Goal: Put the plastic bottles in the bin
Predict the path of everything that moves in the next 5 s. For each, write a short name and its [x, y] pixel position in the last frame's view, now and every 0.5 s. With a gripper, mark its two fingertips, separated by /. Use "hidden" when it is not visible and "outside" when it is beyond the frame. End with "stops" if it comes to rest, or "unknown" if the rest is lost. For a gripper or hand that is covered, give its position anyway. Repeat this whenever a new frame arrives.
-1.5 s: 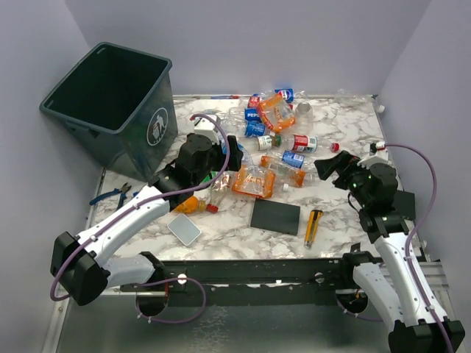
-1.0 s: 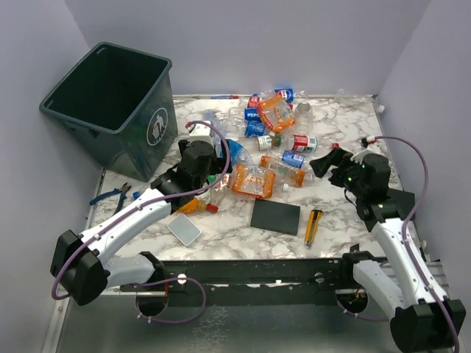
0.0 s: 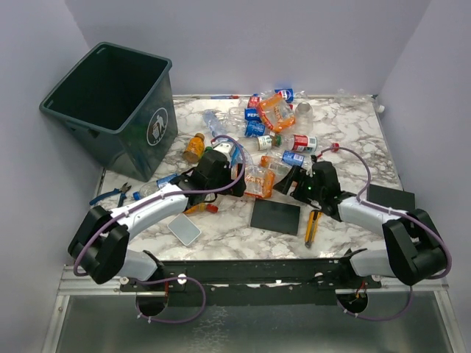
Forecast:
large orange-label bottle with white cap: [256, 182] [256, 181] [257, 181] [256, 180] [255, 181] [254, 183] [256, 181] [258, 178] [268, 171] [271, 192] [274, 202]
robot's left gripper: [222, 182]/[245, 186] [226, 187]/[248, 192] [228, 189]/[250, 194] [228, 185]/[251, 191] [228, 161]/[252, 168] [229, 176]/[249, 179] [235, 178]/[250, 179] [233, 175]/[255, 176] [240, 147]/[261, 158] [268, 175]/[270, 198] [278, 192]/[277, 203]
robot's right gripper: [275, 186]/[290, 193] [276, 185]/[283, 192] [278, 182]/[282, 188] [279, 181]/[279, 181] [279, 174]/[290, 183] [272, 177]/[283, 191] [267, 175]/[274, 187] [272, 175]/[275, 180] [285, 160]/[291, 161] [289, 179]/[294, 175] [282, 186]/[287, 176]

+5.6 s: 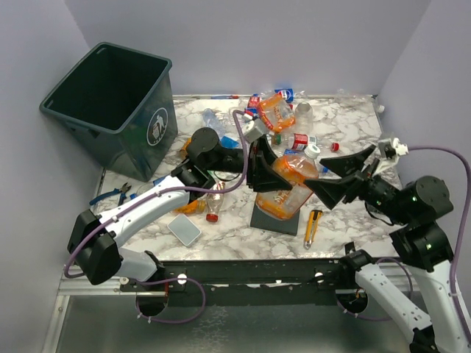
large orange-label bottle with white cap: [288, 185] [277, 147] [274, 139] [272, 139] [271, 144] [270, 148] [266, 146] [220, 105] [143, 66] [117, 96] [123, 127]
robot's left gripper: [293, 173]/[292, 184] [277, 139]/[280, 147] [272, 131]/[276, 138] [271, 129]/[275, 135] [256, 121]/[266, 134] [257, 84]/[270, 94] [268, 106]/[271, 108] [221, 54]/[230, 55] [110, 26]/[121, 22] [89, 43]/[117, 29] [165, 34]/[206, 25]
robot's right gripper: [306, 177]/[320, 159] [301, 177]/[314, 162] [287, 172]/[292, 155] [283, 168]/[282, 159] [285, 173]/[286, 162] [284, 177]/[287, 166] [283, 178]/[286, 167] [289, 173]/[299, 155] [288, 180]/[301, 171] [286, 185]/[299, 178] [287, 167]/[304, 166]

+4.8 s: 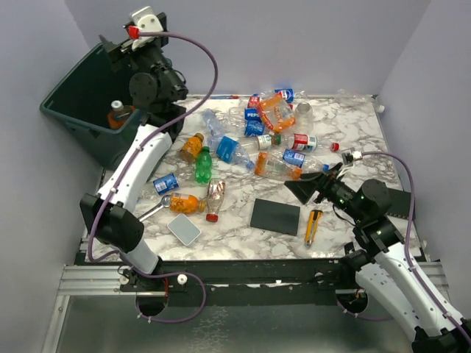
robot's left gripper: [100, 34]/[134, 16] [207, 98]/[240, 98] [204, 160]/[230, 163] [210, 172]/[234, 174] [211, 173]/[235, 175] [211, 173]/[236, 175] [213, 175]/[237, 178] [212, 174]/[236, 176] [212, 174]/[236, 176] [212, 174]/[236, 176] [214, 160]/[238, 165]
robot's right gripper: [286, 180]/[300, 174] [291, 162]/[311, 167] [319, 171]/[330, 189] [326, 163]/[332, 179] [322, 162]/[324, 172] [319, 156]/[322, 170] [313, 168]/[319, 183] [304, 170]/[307, 181] [305, 161]/[307, 175] [304, 169]/[305, 173] [315, 146]/[319, 148]

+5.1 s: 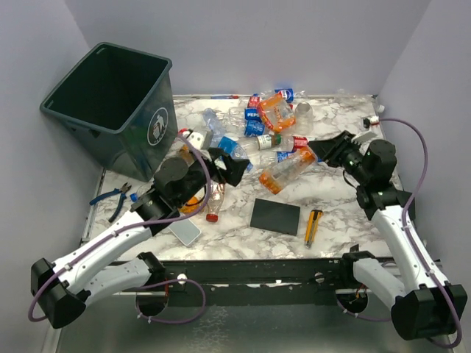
slim orange-label bottle: [291, 168] [273, 183] [268, 183] [264, 173] [261, 164] [258, 159] [258, 166] [258, 173] [267, 167] [270, 164] [268, 161]
robot's left gripper: [225, 150]/[249, 160] [272, 163]/[284, 182] [276, 174]/[282, 182] [269, 166]/[275, 173] [263, 145]/[268, 151] [262, 147]/[266, 152] [261, 146]/[271, 158] [246, 126]/[262, 139] [245, 134]/[260, 143] [248, 133]/[257, 137] [255, 133]/[260, 136]
robot's right gripper: [310, 143]/[314, 145] [282, 152]/[286, 150] [274, 152]/[277, 148] [286, 166]/[300, 151] [271, 184]/[277, 170] [266, 179]/[266, 169] [267, 175]/[266, 171] [271, 177]/[271, 174] [279, 172]/[279, 171] [282, 171]/[282, 170] [279, 175]/[282, 167]

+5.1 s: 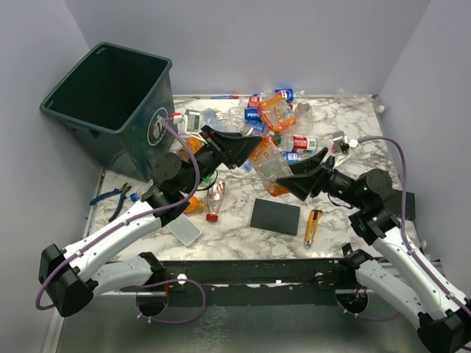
slim orange-label bottle: [267, 160] [210, 126] [153, 91] hidden hidden [127, 126] stops
clear Pepsi bottle with blue cap: [289, 160] [289, 160] [289, 160] [289, 160] [289, 160] [289, 160] [289, 160] [289, 159] [287, 159] [286, 163] [284, 171]
robot's left gripper: [255, 133]/[260, 135] [207, 71]/[218, 71] [119, 52]/[131, 47] [94, 36]/[105, 27] [118, 61]/[146, 51] [161, 72]/[199, 70] [194, 168]/[220, 171] [190, 177]/[215, 179] [190, 176]/[216, 177] [190, 176]/[216, 178] [214, 158]/[235, 166]
robot's right gripper: [278, 178]/[283, 166] [291, 169]/[302, 153] [291, 177]/[306, 171] [290, 180]/[305, 175] [292, 173]/[308, 168] [277, 165]/[295, 164] [296, 155]/[312, 169] [302, 155]/[310, 174] [300, 148]/[306, 165] [298, 156]/[303, 167] [285, 158]/[293, 157]

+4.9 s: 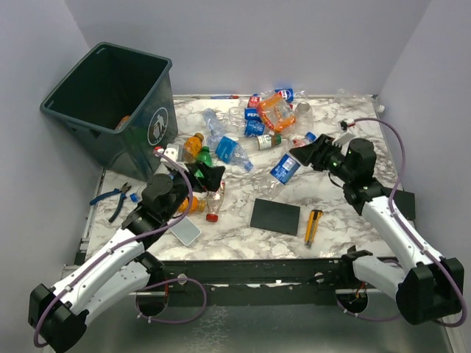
clear Pepsi bottle with blue cap: [286, 167] [276, 188] [274, 178] [272, 165] [267, 150] [269, 145] [270, 151] [268, 151] [217, 103] [136, 70] [107, 92]
robot's left gripper: [201, 164]/[224, 167] [265, 169]/[273, 184] [274, 186]/[277, 196] [276, 169]/[279, 175] [271, 150]/[275, 155] [254, 132]/[268, 142] [255, 110]/[275, 115] [263, 116]/[272, 118] [187, 37]/[205, 37] [105, 35]/[121, 29] [85, 67]/[99, 59]
robot's right gripper: [292, 151]/[300, 153] [279, 171]/[282, 163] [273, 168]/[275, 159] [282, 177]/[286, 159] [271, 181]/[273, 170] [269, 181]/[272, 173] [272, 182]/[277, 174] [268, 189]/[278, 173] [281, 177]/[295, 158] [285, 184]/[301, 172] [285, 184]/[302, 173]

